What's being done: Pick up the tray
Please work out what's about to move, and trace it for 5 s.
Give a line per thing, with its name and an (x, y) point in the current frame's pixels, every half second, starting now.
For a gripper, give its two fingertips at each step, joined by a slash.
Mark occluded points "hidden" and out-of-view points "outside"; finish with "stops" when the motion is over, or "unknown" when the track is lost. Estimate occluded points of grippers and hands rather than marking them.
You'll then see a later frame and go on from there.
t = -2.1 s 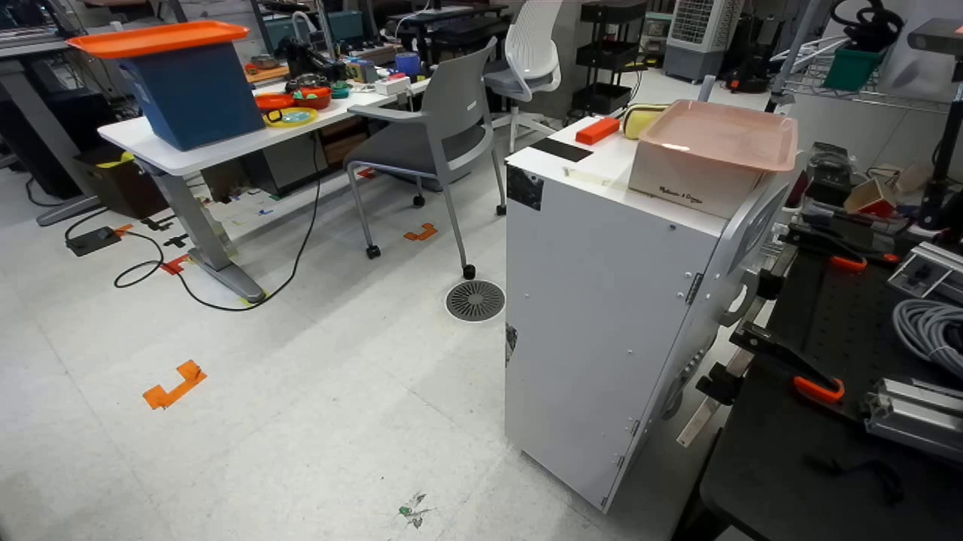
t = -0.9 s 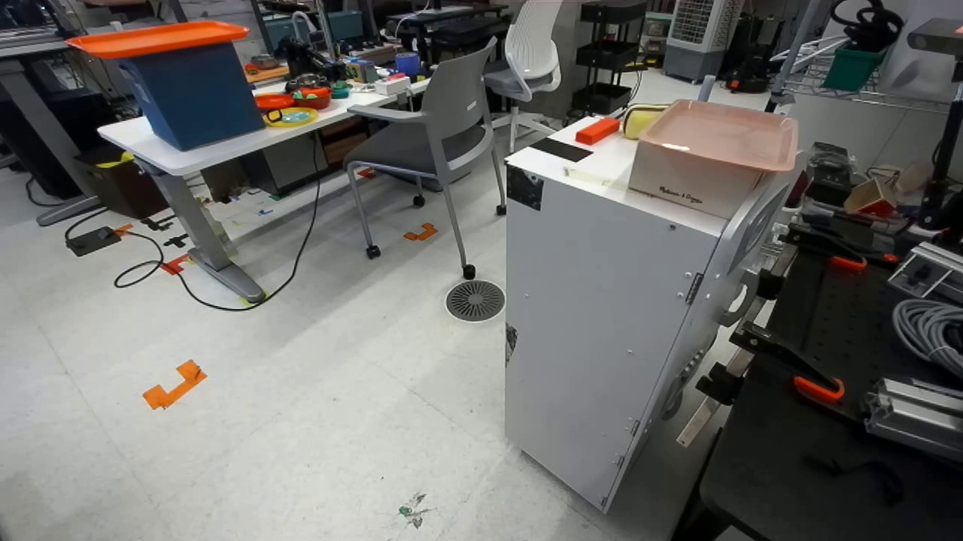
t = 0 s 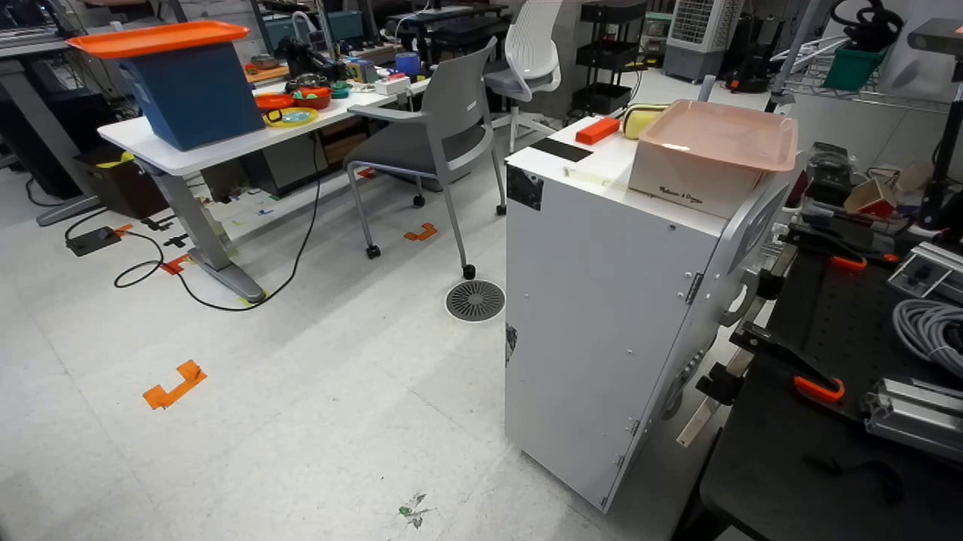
gripper: outside outside/(818, 0) (831, 40)/(780, 46) (807, 67)/(757, 75) (788, 78)/(739, 85) (774, 88)/(724, 88) (777, 90)/(727, 89) (778, 97)/(728, 97) (779, 94)/(729, 94) (797, 50)/(746, 50) (806, 22)/(754, 17)

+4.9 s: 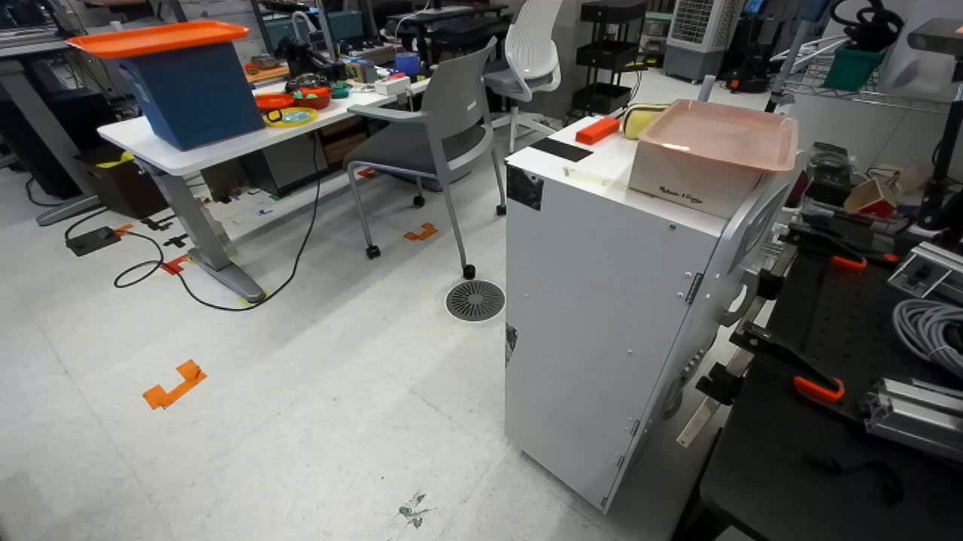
gripper: (807, 21)/(755, 16) (798, 36)/(747, 25) (796, 37)/(748, 20) (814, 42)/(768, 24) (810, 56)/(767, 35) (800, 71)/(761, 50) (788, 78)/(753, 53) (786, 90)/(752, 66) (788, 107)/(754, 85) (788, 119)/(753, 99) (777, 131)/(743, 112)

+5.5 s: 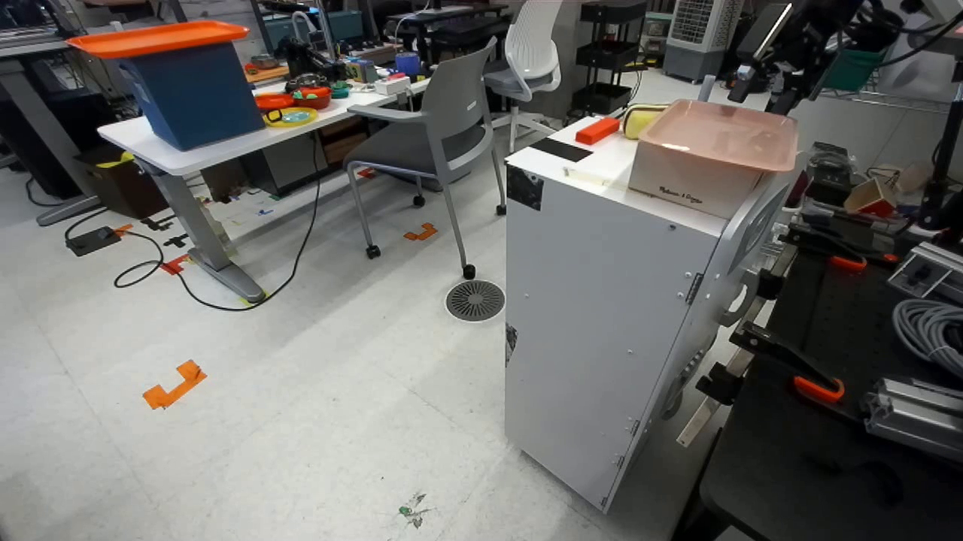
pink tray: (719, 134) (719, 134) (719, 134) (719, 134) (719, 134) (719, 134) (719, 134) (719, 134) (721, 135) (693, 126) (677, 119)
gripper: (771, 125)/(737, 105) (760, 105)/(731, 70) (768, 102)/(746, 62) (772, 119)/(749, 83) (769, 122)/(746, 87) (766, 121)/(743, 86) (754, 124)/(731, 89) (744, 126)/(721, 93) (736, 128)/(720, 106) (725, 118)/(722, 113) (722, 112)/(719, 108)

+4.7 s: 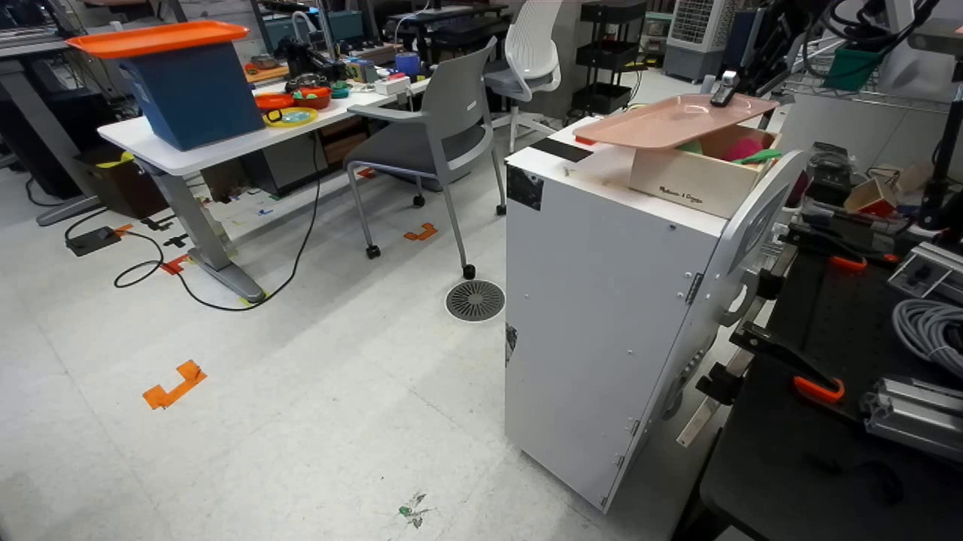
pink tray: (677, 120) (677, 119) (674, 101) (670, 75) (673, 68) (683, 80) (693, 86) (702, 87) (711, 90) (723, 79) (733, 69)
gripper: (722, 113)/(720, 109) (722, 112)/(719, 108) (720, 95)/(718, 91) (721, 56)/(719, 51) (726, 47)/(722, 43) (741, 56)/(737, 53) (745, 53)/(741, 51) (752, 41)/(749, 39) (760, 44)/(757, 42) (776, 21)/(772, 18) (792, 3)/(787, 2)

